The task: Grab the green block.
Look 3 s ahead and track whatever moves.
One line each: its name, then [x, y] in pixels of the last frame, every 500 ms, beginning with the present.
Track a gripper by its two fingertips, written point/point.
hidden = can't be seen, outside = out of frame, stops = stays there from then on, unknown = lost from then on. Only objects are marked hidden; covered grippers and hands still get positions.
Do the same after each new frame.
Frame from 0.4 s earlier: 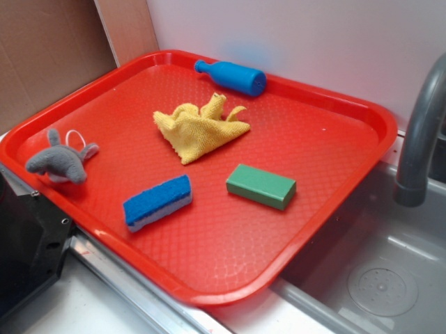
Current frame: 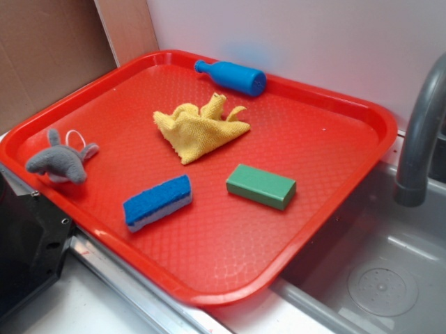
robot's right gripper: outside outside/[33, 1] [168, 18]/[156, 50] [239, 93]/[211, 131] [267, 146]/[244, 189] [277, 172]/[260, 211] [264, 172]/[251, 202]

